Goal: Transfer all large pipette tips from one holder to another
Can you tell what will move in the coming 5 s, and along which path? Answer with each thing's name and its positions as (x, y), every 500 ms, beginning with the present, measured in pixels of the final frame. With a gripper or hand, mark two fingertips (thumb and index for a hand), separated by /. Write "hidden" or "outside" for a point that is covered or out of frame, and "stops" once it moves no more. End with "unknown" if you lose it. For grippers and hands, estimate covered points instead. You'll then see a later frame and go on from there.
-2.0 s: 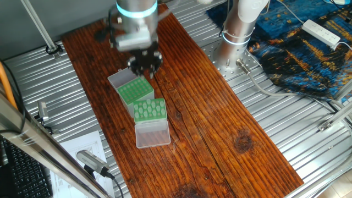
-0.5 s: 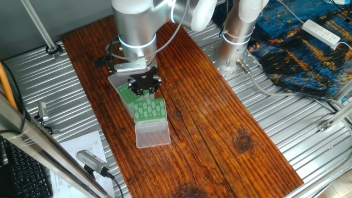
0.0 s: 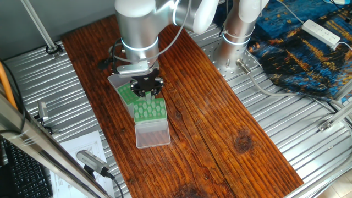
large translucent pipette tip: (150, 110) (150, 110) (150, 110) (150, 110) (150, 109) (150, 107) (151, 103) (152, 101) (154, 98) (155, 96) (156, 94)
gripper: (151, 98)/(146, 99) (151, 100)/(146, 101) (151, 101)/(146, 102) (151, 102)/(146, 102) (150, 102)/(148, 102) (150, 99)/(148, 100) (151, 97)/(148, 97) (152, 95)/(149, 95) (153, 91)/(150, 91) (154, 88)/(152, 88) (155, 86)/(153, 86)

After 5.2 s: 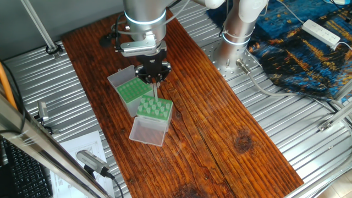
large translucent pipette tip: (156, 94) (157, 94) (157, 93) (158, 93) (158, 92) (158, 90) (159, 86) (159, 80) (156, 73) (156, 70) (156, 70)
gripper: (156, 86)/(153, 86) (157, 85)/(154, 85) (157, 85)/(154, 85) (157, 85)/(154, 85) (156, 83)/(154, 83) (157, 82)/(154, 82) (159, 77)/(156, 78) (158, 71)/(156, 71) (157, 64)/(154, 65) (156, 60)/(153, 60) (156, 60)/(153, 60)

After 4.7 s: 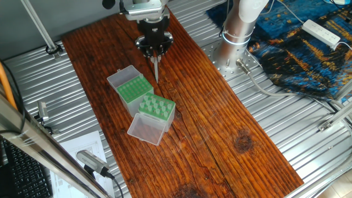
large translucent pipette tip: (156, 70) (156, 70) (154, 70) (141, 71) (136, 68) (131, 67) (128, 68) (131, 67) stops
gripper: (156, 60)/(153, 60) (156, 60)/(153, 60) (153, 61)/(151, 61) (142, 63)/(139, 63) (135, 59)/(132, 59) (130, 58)/(127, 58) (127, 58)/(125, 59) (130, 58)/(127, 58) stops

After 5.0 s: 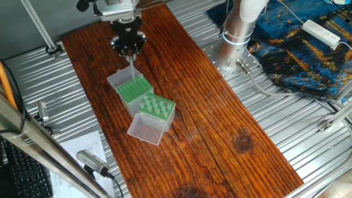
large translucent pipette tip: (132, 69) (131, 69) (132, 70) (136, 89) (136, 89) (136, 89) (136, 89) (136, 89) hidden hidden hidden
gripper: (131, 59)/(129, 59) (131, 60)/(128, 60) (131, 61)/(128, 61) (132, 60)/(127, 62) (133, 62)/(128, 63) (138, 70)/(133, 70) (145, 84)/(140, 84) (144, 87)/(139, 89) (144, 93)/(139, 95) (146, 97)/(141, 99) (146, 96)/(141, 99)

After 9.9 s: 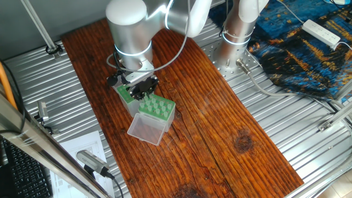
translucent pipette tip box with green rack and hinged lid: (153, 118) (153, 118) (153, 118) (153, 119) (152, 119) (152, 118) (147, 124) stops
human hand: outside outside outside outside outside outside outside outside outside (101, 135)/(106, 130) (108, 136)/(118, 130)
gripper: (147, 98)/(143, 100) (147, 98)/(144, 100) (146, 98)/(145, 99) (147, 96)/(146, 97) (148, 95)/(146, 96) (149, 94)/(147, 95) (152, 91)/(148, 94) (154, 91)/(149, 93) stops

